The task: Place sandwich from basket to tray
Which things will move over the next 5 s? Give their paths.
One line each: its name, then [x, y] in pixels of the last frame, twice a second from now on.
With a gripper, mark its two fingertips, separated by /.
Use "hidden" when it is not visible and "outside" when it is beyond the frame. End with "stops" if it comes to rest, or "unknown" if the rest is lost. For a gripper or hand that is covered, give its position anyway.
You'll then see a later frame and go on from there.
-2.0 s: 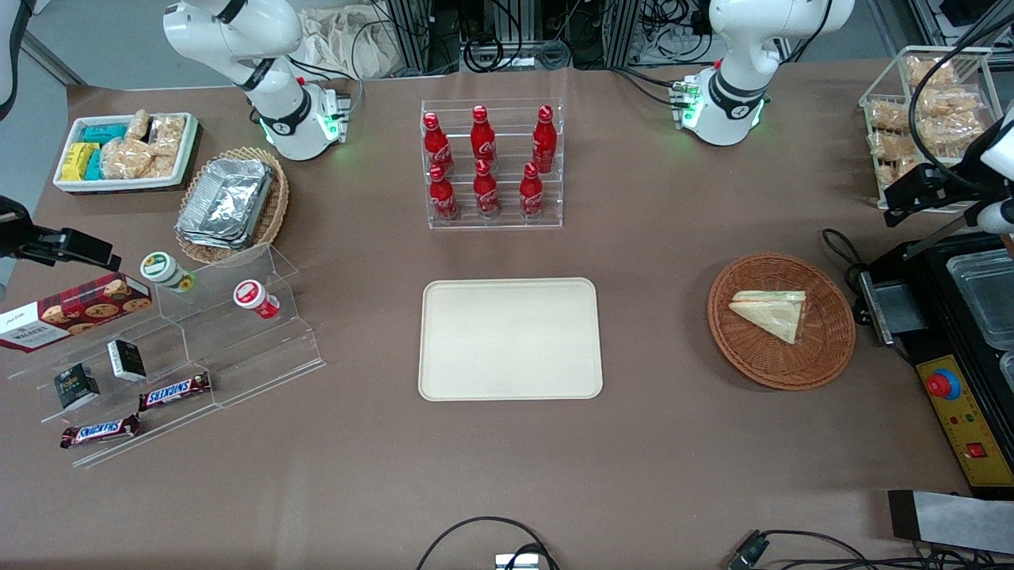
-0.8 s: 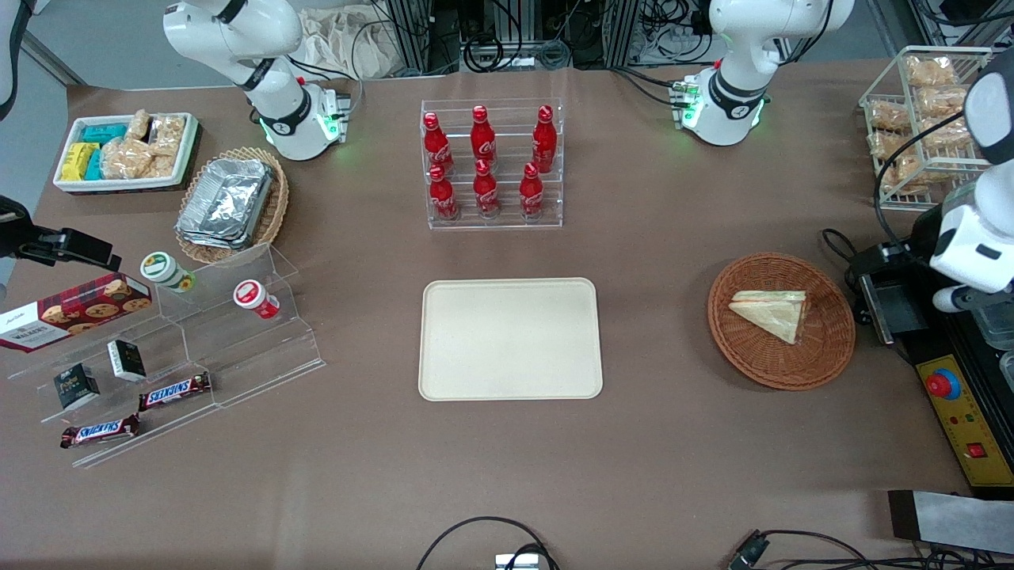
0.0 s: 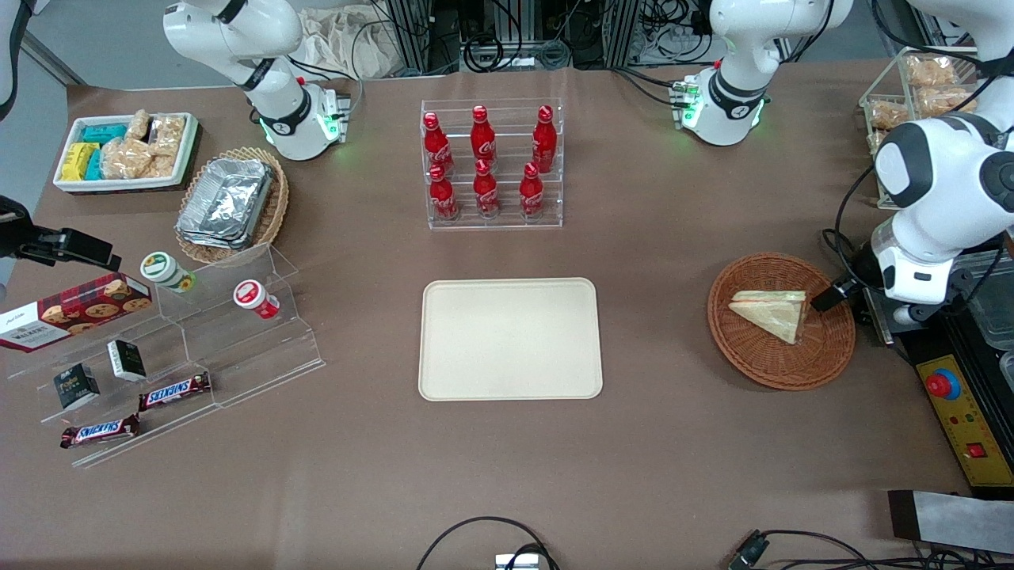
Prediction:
triangular wrapped sandwich: [773, 312] [773, 312] [773, 312] [769, 312] [765, 312] [760, 312] [782, 291] [757, 281] [712, 283] [666, 287] [629, 294]
gripper: [816, 306]/[850, 279] [804, 311]/[829, 282] [793, 318]/[812, 287] [784, 324]/[801, 293] [779, 322]/[791, 300] [772, 316]/[779, 307] [795, 292]/[805, 283] [769, 280]/[778, 276] [721, 272]/[730, 270] [662, 272]/[671, 272] [625, 282]/[634, 283]

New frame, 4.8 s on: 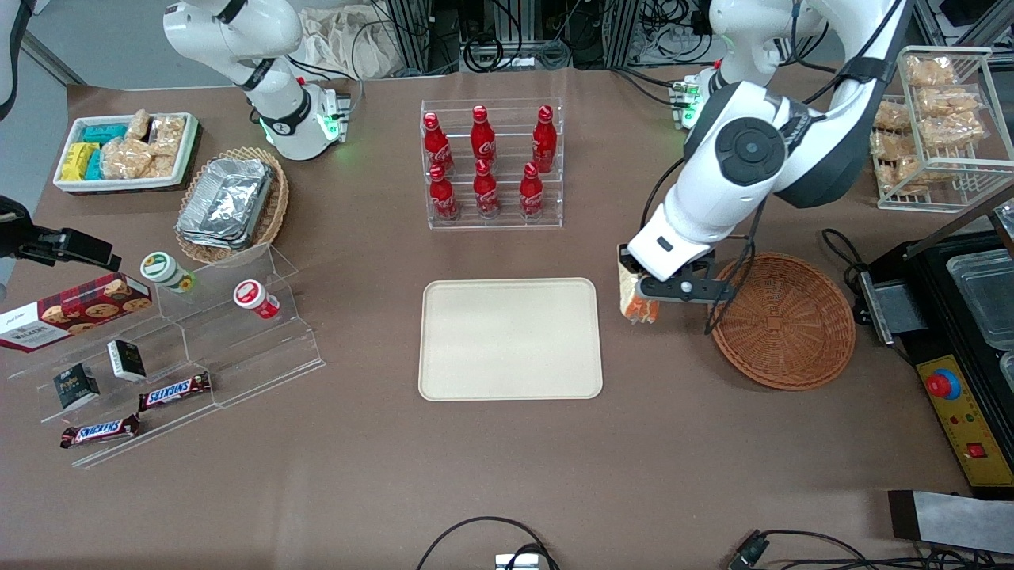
triangular wrapped sandwich: [639, 290] [615, 302] [591, 314] [577, 321] hidden hidden hidden hidden [570, 318] stops
gripper: [640, 278]/[649, 278] [609, 289]/[617, 290] [577, 298]/[585, 299] [571, 309]/[578, 309] [564, 314]/[571, 314] [563, 316]/[574, 317] [553, 316]/[586, 319] [559, 327]/[600, 327] [582, 349]/[631, 343] [647, 373]/[699, 358] [667, 374]/[719, 358]

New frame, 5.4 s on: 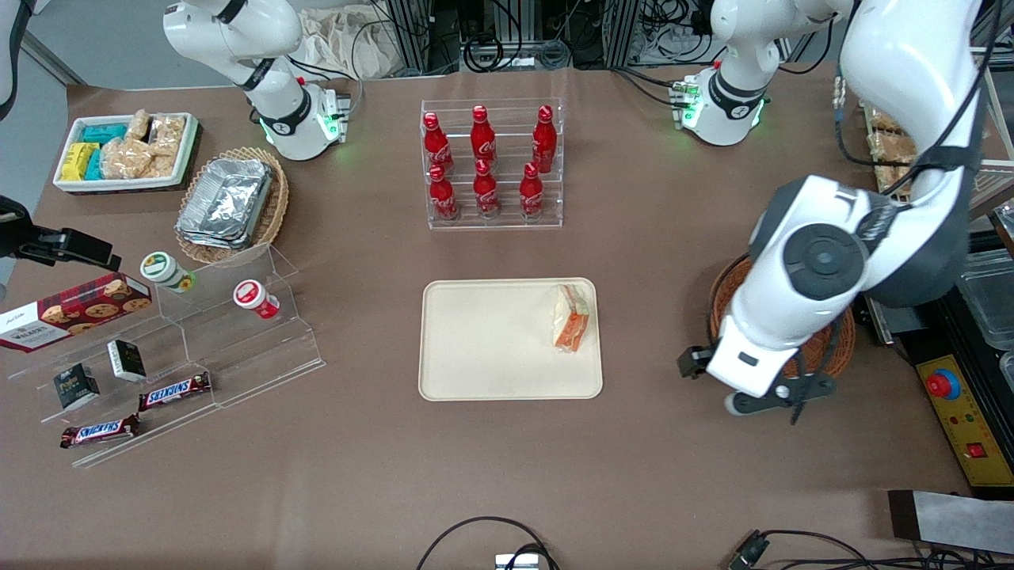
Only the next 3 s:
gripper: [695, 374]/[750, 360] [785, 347]/[845, 341] [805, 318]/[868, 315] [834, 283]/[900, 283] [855, 244]/[926, 245] [884, 219]/[959, 217] [882, 206]/[957, 205]

